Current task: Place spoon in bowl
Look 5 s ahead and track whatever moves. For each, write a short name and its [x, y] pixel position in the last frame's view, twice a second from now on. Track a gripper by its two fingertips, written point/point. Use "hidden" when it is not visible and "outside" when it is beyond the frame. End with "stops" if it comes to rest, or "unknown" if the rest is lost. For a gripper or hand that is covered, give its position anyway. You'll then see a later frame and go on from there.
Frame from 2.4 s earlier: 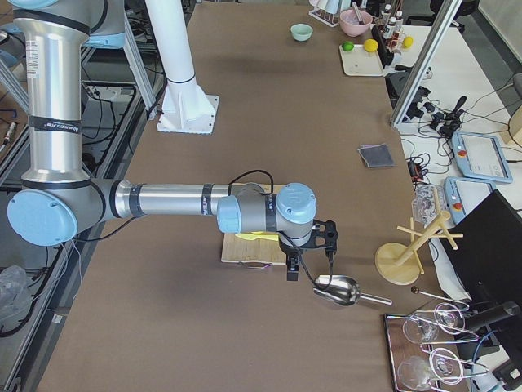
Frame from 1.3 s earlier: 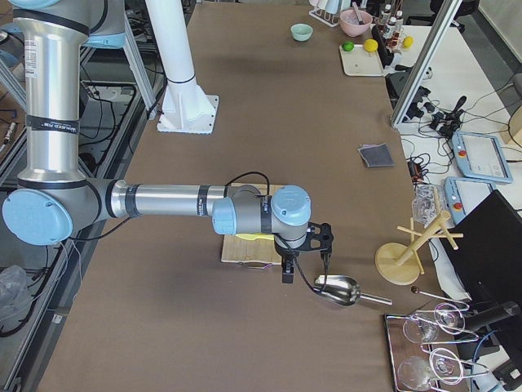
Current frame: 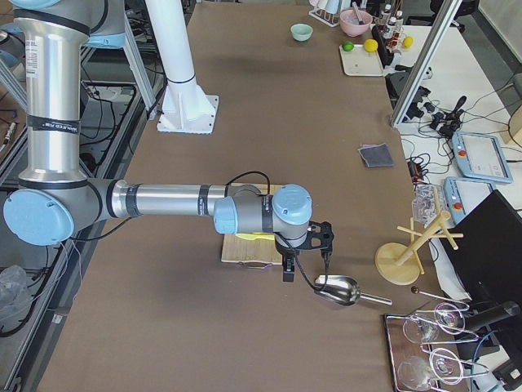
light green bowl: [302, 32] [302, 32] [302, 32] [302, 32] [302, 32] [302, 32] [302, 32] [303, 33] [307, 48] [311, 64] [311, 79]
robot's left gripper: outside outside/[291, 3] [298, 7]/[297, 13] [299, 18]/[298, 23] [297, 22]/[295, 27] [296, 23]/[294, 29] [294, 27]/[293, 31] [300, 30]/[300, 30] [312, 31]/[312, 31] [314, 55]/[314, 55] [302, 74]/[302, 74]
robot's right gripper: [289, 246]/[288, 275] [290, 245]/[289, 273] [290, 244]/[290, 273] [291, 242]/[291, 270] [299, 230]/[301, 258] [307, 213]/[310, 240] [310, 200]/[312, 227] [310, 194]/[310, 220] [307, 191]/[309, 217] [305, 189]/[306, 214] [300, 178]/[300, 200]

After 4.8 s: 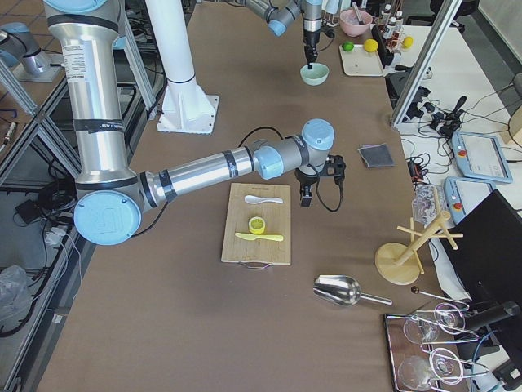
light green bowl: [314, 74] [305, 87] [295, 100] [291, 106] [292, 108] [292, 109] [292, 109] [292, 109] [292, 109] [292, 109] hidden
white spoon: [263, 200] [263, 200] [263, 200] [263, 200] [263, 200] [263, 200] [263, 200] [263, 200] [265, 194] [269, 185] [284, 161]
robot's left gripper: [308, 69]/[308, 69] [292, 85]/[293, 85] [287, 96]/[288, 96] [286, 101]/[287, 101] [286, 93]/[288, 100] [289, 87]/[293, 95] [291, 86]/[294, 94] [292, 85]/[295, 94] [293, 85]/[295, 93] [297, 81]/[299, 89] [308, 73]/[310, 80]
robot's right gripper: [302, 181]/[303, 204] [296, 175]/[295, 197] [288, 173]/[288, 193] [285, 170]/[285, 189] [283, 173]/[283, 192] [278, 184]/[279, 202] [273, 189]/[275, 207] [271, 195]/[272, 207] [271, 199]/[271, 203] [277, 185]/[278, 188] [297, 158]/[298, 162]

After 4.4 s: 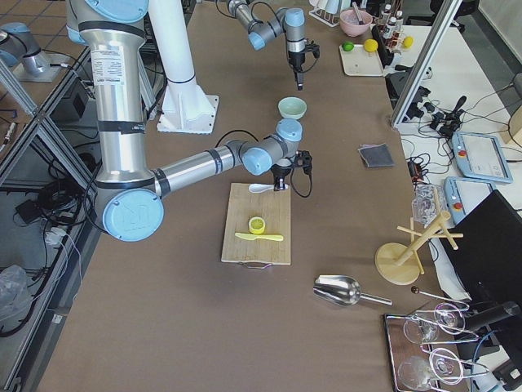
white spoon: [268, 188] [282, 165] [296, 141] [299, 126] [301, 113] [302, 101] [300, 102] [297, 103] [296, 103] hidden hidden
robot's left gripper: [295, 82]/[298, 91] [306, 74]/[309, 82] [314, 66]/[315, 73] [315, 52]/[314, 60] [310, 44]/[309, 53] [309, 43]/[307, 51] [309, 43]/[307, 52] [309, 44]/[307, 52] [309, 44]/[307, 52] [309, 43]/[307, 52] [312, 35]/[309, 44]
robot's right gripper: [275, 187]/[276, 191] [294, 163]/[295, 166] [305, 139]/[306, 142] [307, 113]/[307, 116] [308, 99]/[308, 102] [313, 102]/[313, 104] [308, 103]/[308, 105] [303, 101]/[303, 103] [304, 99]/[303, 102] [307, 99]/[308, 113] [325, 120]/[327, 135]

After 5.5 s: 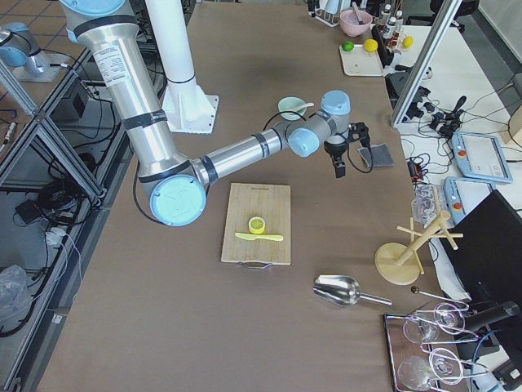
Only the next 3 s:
robot's left gripper: [315, 10]/[311, 18] outside/[308, 3] outside/[299, 2] outside stops
robot's right gripper: [333, 157]/[339, 176] [314, 207]/[320, 230] [284, 247]/[287, 275] [270, 260]/[268, 289] [278, 246]/[276, 275] [276, 240]/[276, 269] [273, 241]/[272, 270]

